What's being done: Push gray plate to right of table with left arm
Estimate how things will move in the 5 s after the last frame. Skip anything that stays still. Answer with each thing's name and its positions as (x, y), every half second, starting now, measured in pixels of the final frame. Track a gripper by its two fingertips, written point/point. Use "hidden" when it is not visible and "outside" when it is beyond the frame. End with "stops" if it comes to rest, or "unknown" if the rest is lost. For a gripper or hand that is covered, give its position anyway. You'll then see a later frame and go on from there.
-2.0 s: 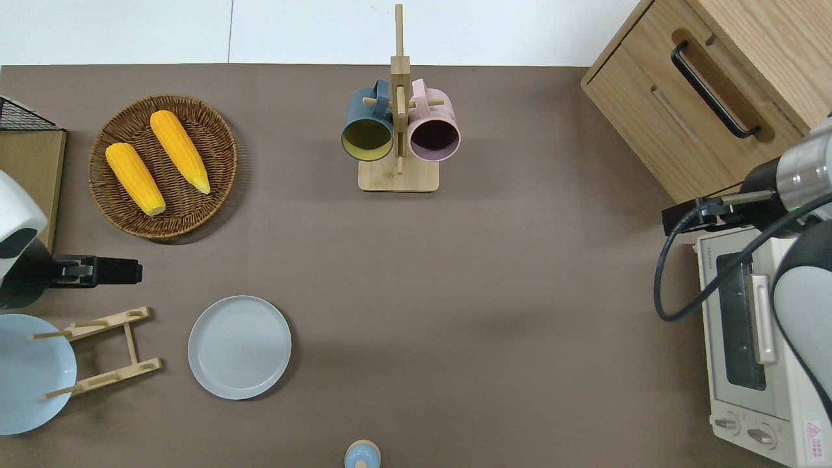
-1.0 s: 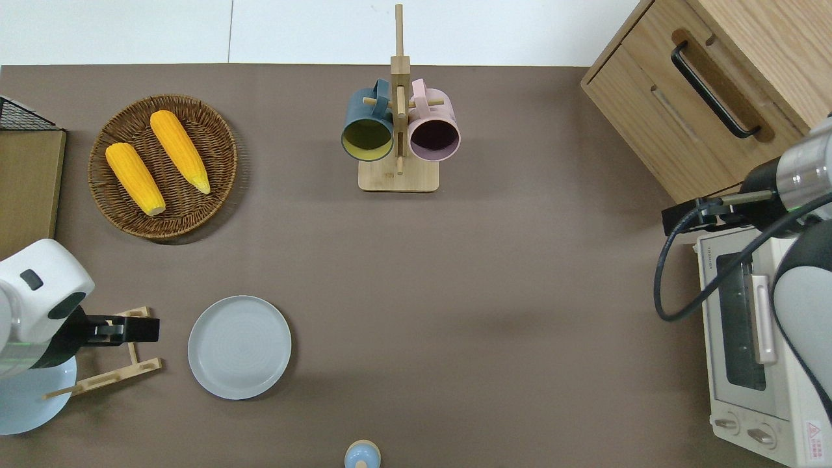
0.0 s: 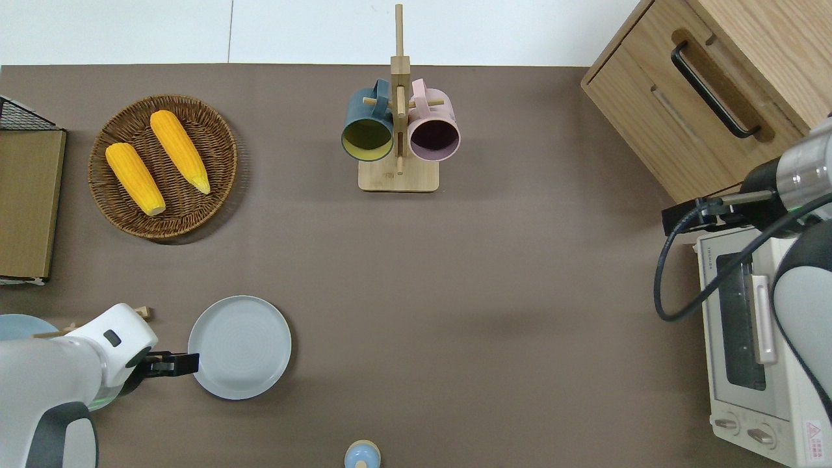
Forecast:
gray plate: (239, 347) (239, 347) (239, 347) (239, 347) (239, 347) (249, 350) (254, 349) (296, 340) (356, 334) (401, 334) (443, 335)
robot's left gripper: (190, 364)/(135, 365) (201, 364)/(148, 364) (212, 359)/(162, 359) (223, 357)/(175, 357) (223, 356)/(178, 356) (206, 355)/(200, 355) (204, 354)/(204, 354) (251, 344)/(250, 344) (312, 342)/(312, 342) (354, 345)/(354, 345) (396, 349)/(395, 349)

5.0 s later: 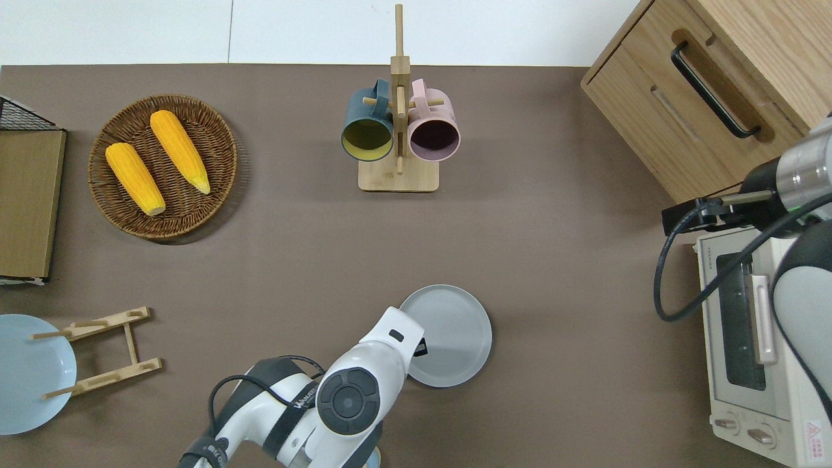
gray plate: (443, 335) (491, 329) (529, 323) (543, 317) stops
robot's left gripper: (396, 349)/(395, 349) (445, 346)/(445, 346) (484, 342)/(484, 342) (502, 334)/(498, 335) (522, 320)/(482, 334) (516, 312)/(471, 326) (476, 293)/(429, 305) (405, 278)/(354, 288) (319, 271)/(263, 280) (224, 285)/(164, 289) (134, 298)/(71, 297)

